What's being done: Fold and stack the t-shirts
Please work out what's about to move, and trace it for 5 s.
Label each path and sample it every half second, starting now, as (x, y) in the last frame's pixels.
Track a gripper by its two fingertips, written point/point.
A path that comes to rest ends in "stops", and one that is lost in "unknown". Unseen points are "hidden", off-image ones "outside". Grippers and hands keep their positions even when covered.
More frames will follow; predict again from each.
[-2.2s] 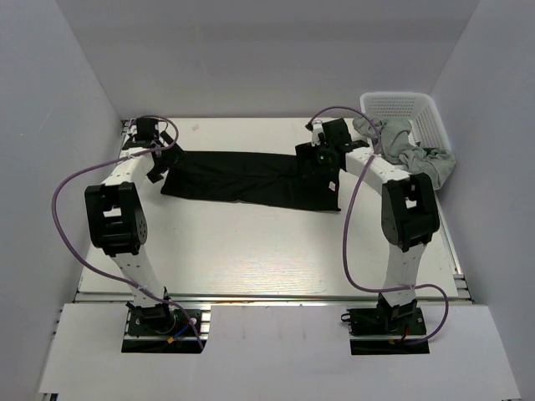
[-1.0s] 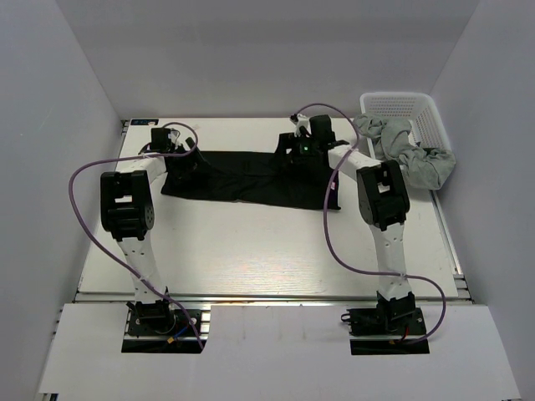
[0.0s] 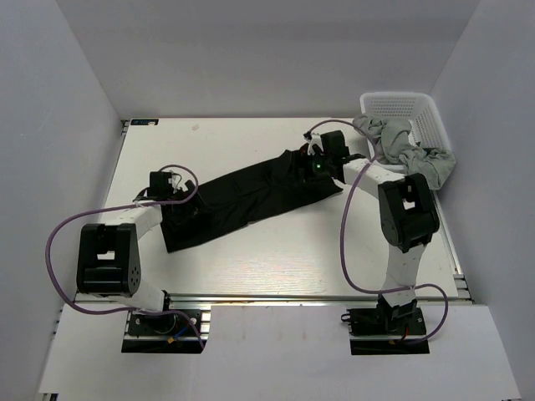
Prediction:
black t-shirt: (247, 198) (252, 195) (260, 202) (262, 204) (262, 203) (273, 194) (293, 180) (293, 180) (293, 180) (293, 181) (291, 188)
robot's left gripper: (193, 225)/(212, 210) (221, 236)/(239, 223) (240, 255)/(260, 250) (219, 236)/(243, 234) (195, 232)/(221, 225) (202, 234)/(228, 228) (227, 231)/(250, 230) (248, 239)/(270, 244) (260, 239)/(276, 244) (272, 244)/(272, 244) (266, 259)/(266, 259)
robot's right gripper: (283, 183)/(301, 182) (282, 153)/(299, 156) (281, 153)/(296, 153) (273, 148)/(293, 144) (263, 209)/(285, 204) (279, 182)/(300, 181) (296, 164)/(315, 160) (313, 212)/(334, 210) (312, 239)/(330, 240) (322, 248)/(322, 248) (320, 254)/(320, 254)

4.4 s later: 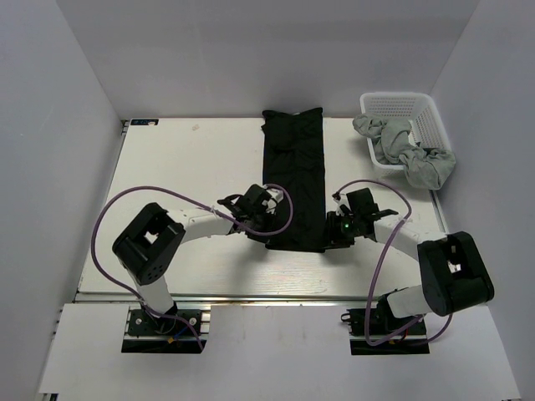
black t-shirt: (293, 180) (292, 186) (290, 193) (289, 180) (287, 171) stops
robot's left gripper: (270, 242)/(273, 243) (268, 253)/(268, 253) (267, 256)/(267, 256) (268, 213)/(268, 213) (264, 181)/(264, 181) (262, 171)/(262, 171) (255, 164)/(269, 162) (231, 161)/(252, 155) (245, 202)/(266, 201) (252, 203)/(265, 203) (259, 206)/(262, 206)
robot's right gripper: (318, 246)/(323, 247) (320, 251)/(320, 251) (318, 254)/(318, 254) (313, 211)/(313, 211) (314, 180)/(314, 180) (315, 166)/(315, 166) (308, 161)/(317, 164) (306, 162)/(323, 165) (306, 202)/(321, 207) (305, 201)/(318, 207) (313, 210)/(313, 210)

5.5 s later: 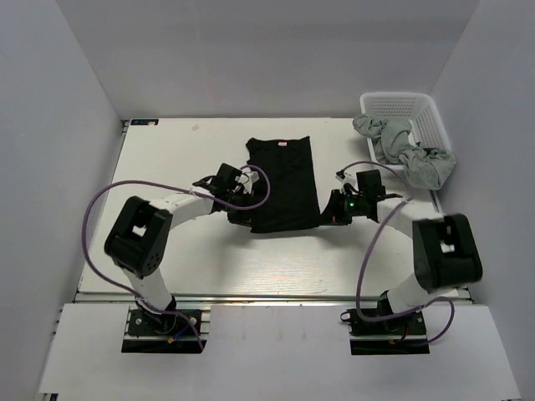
black t-shirt: (283, 185) (283, 213) (284, 215) (284, 215) (283, 213) (282, 210) (282, 207) (281, 206) (281, 206) (282, 203) (283, 202)
robot's left gripper: (257, 226)/(257, 226) (258, 235)/(258, 235) (258, 231)/(258, 231) (252, 209)/(252, 209) (250, 199)/(250, 199) (250, 194)/(250, 194) (239, 174)/(257, 164) (250, 183)/(268, 177) (256, 183)/(273, 178) (253, 177)/(271, 174) (239, 175)/(261, 173)
robot's right gripper: (316, 222)/(316, 222) (323, 236)/(323, 236) (320, 223)/(320, 223) (317, 199)/(317, 199) (316, 192)/(316, 192) (312, 184)/(312, 184) (300, 166)/(316, 168) (295, 181)/(309, 181) (285, 181)/(298, 185) (287, 177)/(300, 181) (308, 190)/(325, 189)

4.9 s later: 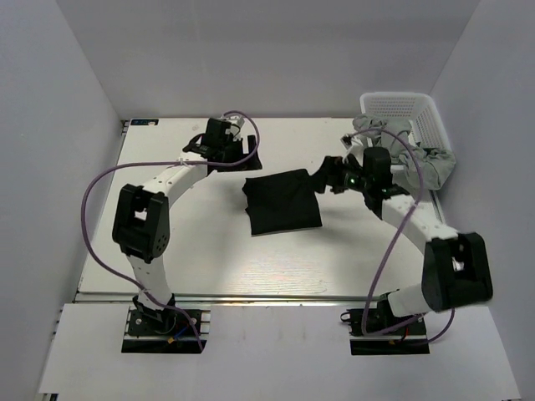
black t-shirt: (283, 202) (283, 202) (284, 199) (238, 177) (198, 156) (178, 145) (169, 143) (150, 141) stops
robot's left gripper: (239, 169)/(261, 168) (247, 204)/(260, 203) (260, 199)/(260, 199) (216, 169)/(216, 169) (171, 142)/(171, 142) (154, 129)/(154, 129) (147, 126)/(147, 126) (128, 121)/(141, 125) (126, 123)/(149, 130) (146, 108)/(163, 111) (159, 112)/(159, 112)
robot's right gripper: (304, 182)/(320, 180) (321, 205)/(342, 205) (323, 210)/(344, 210) (324, 212)/(345, 212) (321, 206)/(342, 207) (317, 204)/(337, 205) (315, 203)/(335, 205) (314, 202)/(333, 204) (312, 201)/(330, 203) (313, 200)/(331, 202) (309, 202)/(326, 205)

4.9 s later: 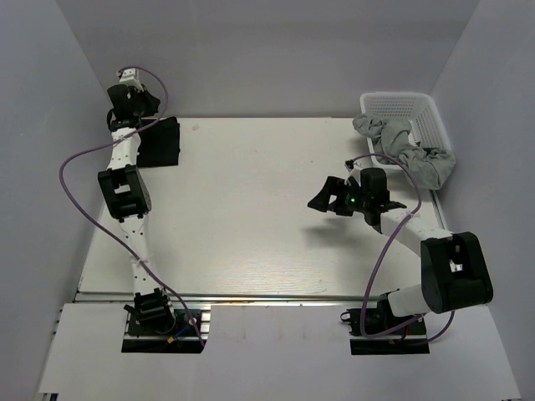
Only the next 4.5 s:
robot's left gripper: (159, 101)/(159, 101) (143, 112)/(143, 112) (137, 112)/(138, 111) (143, 130)/(152, 123) (126, 134)/(135, 123) (139, 126)/(156, 116) (155, 127)/(168, 121) (159, 130)/(173, 124) (156, 120)/(175, 114) (175, 131)/(198, 125)
robot's right gripper: (309, 204)/(326, 207) (307, 196)/(325, 199) (305, 194)/(322, 197) (303, 193)/(320, 197) (303, 189)/(320, 192) (302, 192)/(318, 196) (301, 192)/(317, 195) (302, 194)/(317, 197) (303, 194)/(318, 196) (318, 194)/(338, 195)

